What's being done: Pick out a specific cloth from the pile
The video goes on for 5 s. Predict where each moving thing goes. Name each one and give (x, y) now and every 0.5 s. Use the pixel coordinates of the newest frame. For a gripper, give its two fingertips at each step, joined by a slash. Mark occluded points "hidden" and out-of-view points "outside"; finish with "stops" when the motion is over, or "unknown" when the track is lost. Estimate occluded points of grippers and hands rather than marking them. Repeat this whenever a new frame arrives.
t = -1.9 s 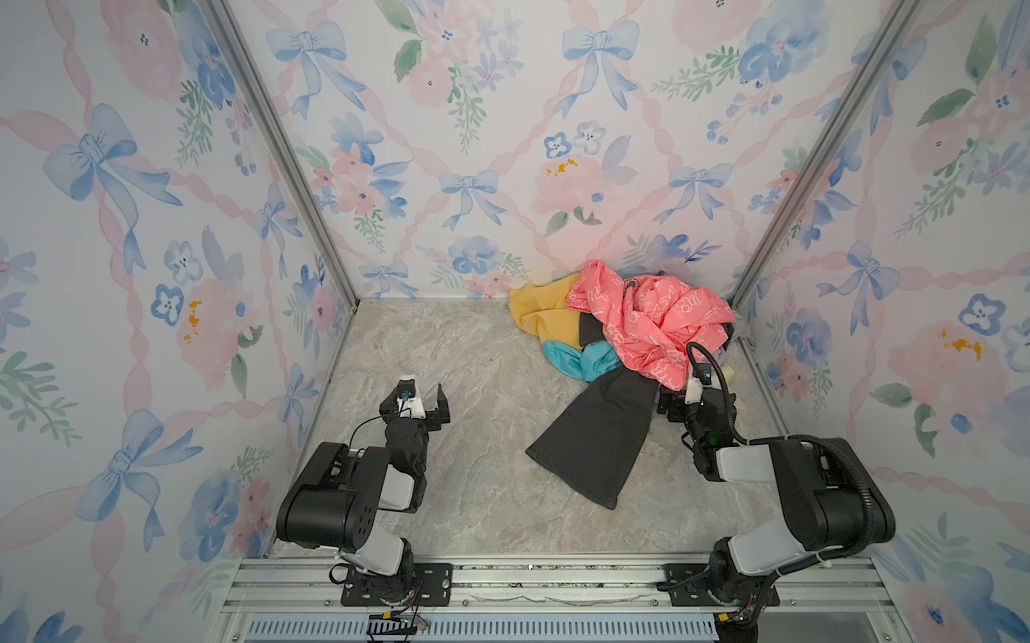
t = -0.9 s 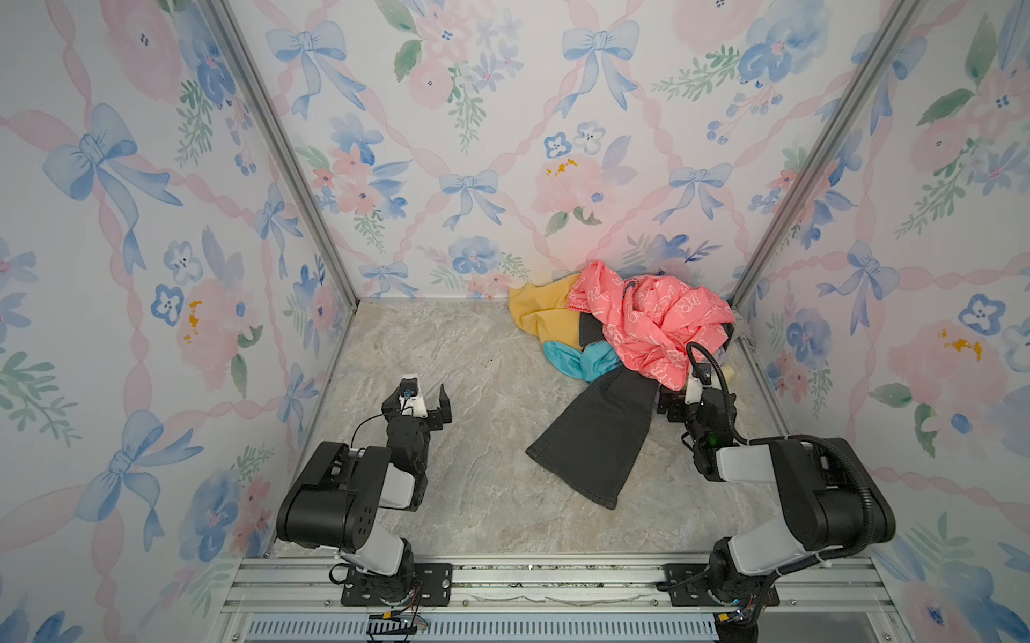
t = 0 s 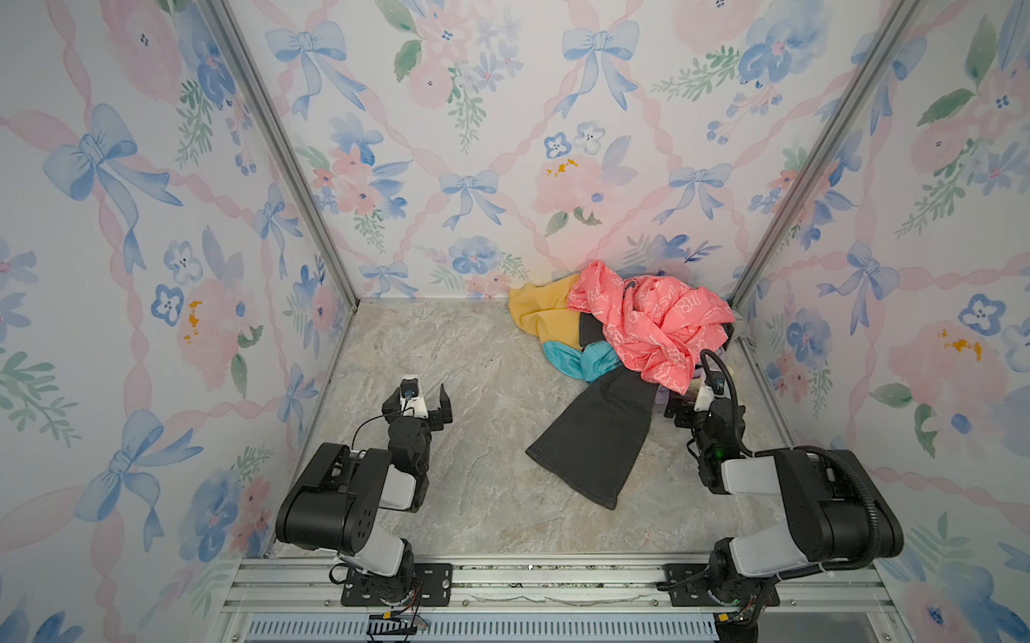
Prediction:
robot's left gripper: (402, 389)/(443, 387) (411, 362)/(453, 360) (437, 353)/(478, 351) (452, 352)/(490, 349) (474, 350)/(511, 351) (510, 357)/(547, 367) (518, 360)/(555, 373) (521, 362)/(557, 375) (550, 375)/(582, 404) stops
robot's right gripper: (672, 388)/(712, 393) (695, 383)/(738, 394) (714, 376)/(759, 391) (735, 366)/(782, 388) (735, 361)/(779, 387) (740, 368)/(767, 393) (723, 388)/(738, 408) (704, 403)/(707, 423) (689, 391)/(688, 409) (683, 396)/(682, 411) (680, 399)/(679, 408)

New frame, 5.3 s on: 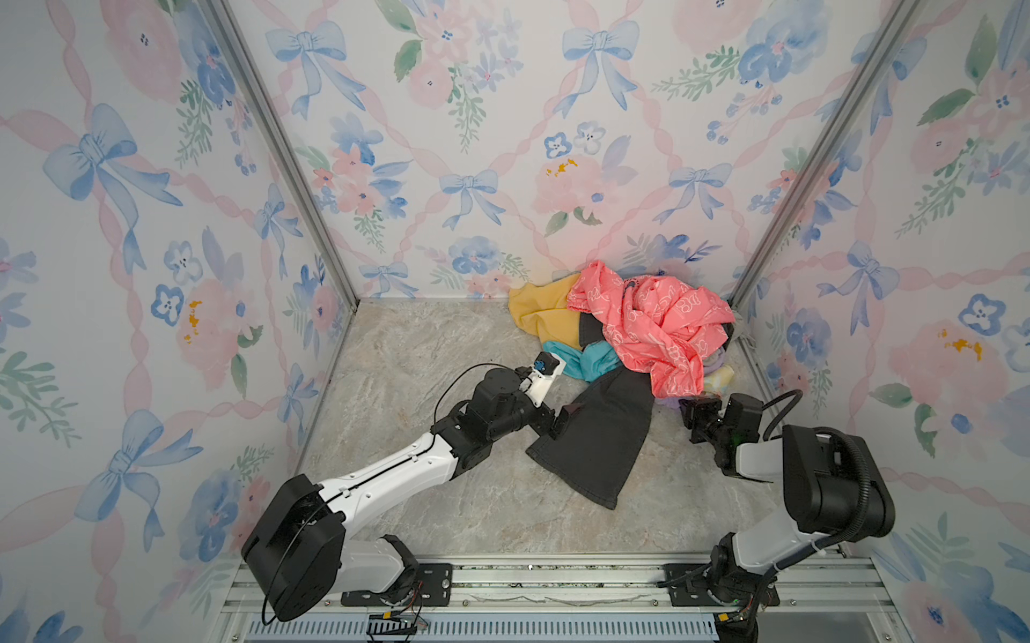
purple cloth: (676, 392) (685, 388) (695, 372) (708, 334) (716, 310) (723, 291) (725, 279) (723, 271) (703, 293) (696, 311) (694, 319)
pink patterned cloth: (652, 323) (652, 316) (651, 305) (650, 286) (646, 280) (643, 284) (641, 294) (639, 312) (646, 316) stops
dark gray cloth: (599, 431) (605, 427) (621, 417) (649, 398) (657, 386) (658, 384) (657, 389) (649, 410) stops
robot's left gripper: (550, 377)/(582, 406) (549, 376)/(581, 405) (547, 374)/(580, 402) (547, 373)/(580, 402) (545, 372)/(579, 400) (545, 374)/(578, 401) (545, 378)/(578, 403) (551, 363)/(586, 387) (624, 300)/(664, 324) (676, 293)/(714, 319) (705, 292)/(707, 293)
robot's right gripper: (680, 401)/(680, 402) (697, 376)/(697, 377) (712, 337)/(712, 339) (725, 298)/(726, 299) (731, 262)/(731, 263) (746, 223)/(746, 224) (772, 166)/(772, 167) (769, 148)/(769, 149) (729, 193)/(730, 194) (719, 212)/(719, 212) (716, 226)/(716, 227)

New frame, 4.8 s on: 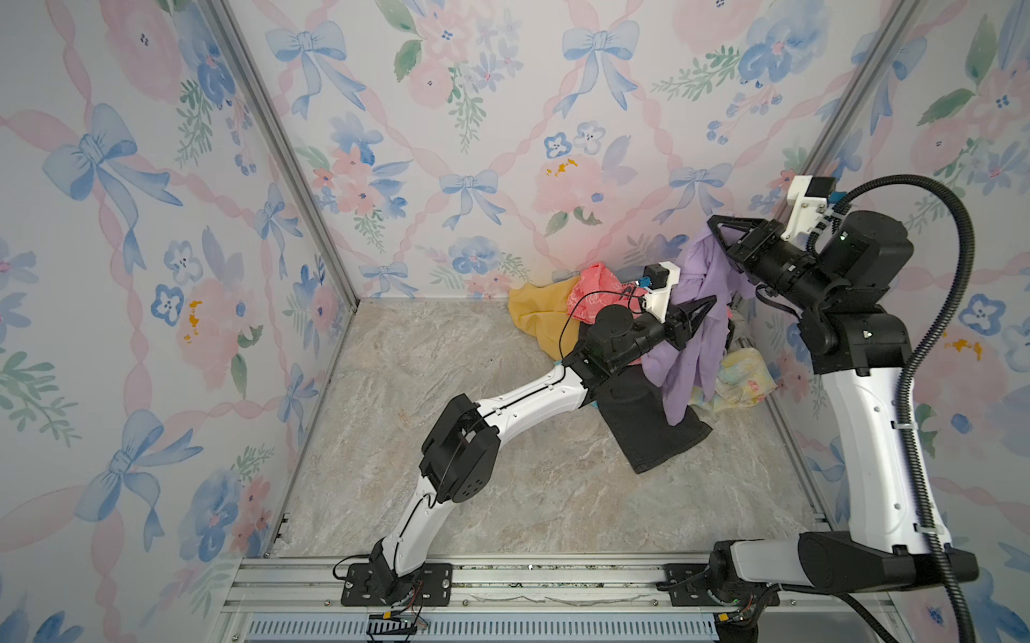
purple cloth: (694, 320) (694, 317) (698, 301) (623, 234) (505, 266) (432, 295) (413, 310) (413, 343) (418, 362) stops
robot's left gripper: (701, 289)/(716, 299) (702, 285)/(704, 286) (701, 244)/(703, 245) (626, 180)/(629, 181) (472, 175)/(474, 176) (408, 258)/(411, 258) (390, 267)/(392, 266) (384, 318)/(386, 317) (387, 340)/(389, 339) (387, 348)/(388, 347) (372, 346)/(384, 344)
robot's right gripper: (711, 219)/(712, 220) (727, 243)/(730, 246) (715, 313)/(750, 326) (681, 340)/(722, 345) (641, 353)/(683, 349) (595, 378)/(633, 361) (590, 392)/(628, 374) (595, 389)/(633, 373) (595, 392)/(631, 378) stops

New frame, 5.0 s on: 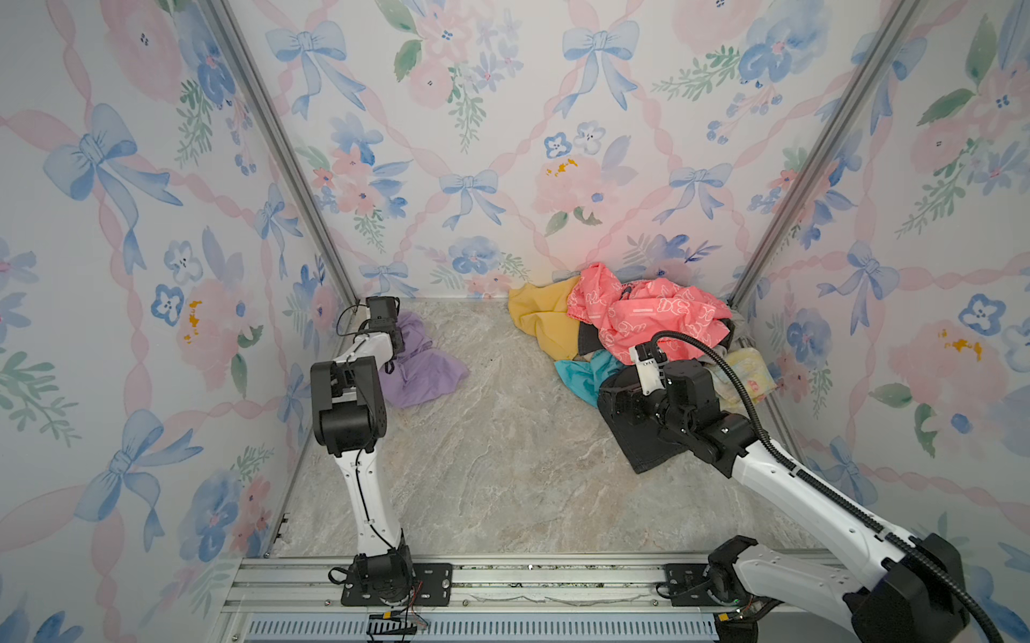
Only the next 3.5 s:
robot's left gripper: (370, 346)/(385, 343) (356, 319)/(394, 310) (377, 307)/(420, 299) (393, 367)/(436, 365) (403, 393)/(442, 391) stops
robot's right gripper: (602, 391)/(639, 379) (613, 386)/(652, 375) (641, 382)/(683, 374) (675, 390)/(721, 391) (682, 393)/(726, 400) (671, 392)/(712, 396) (667, 380)/(706, 382) (664, 384)/(702, 386)

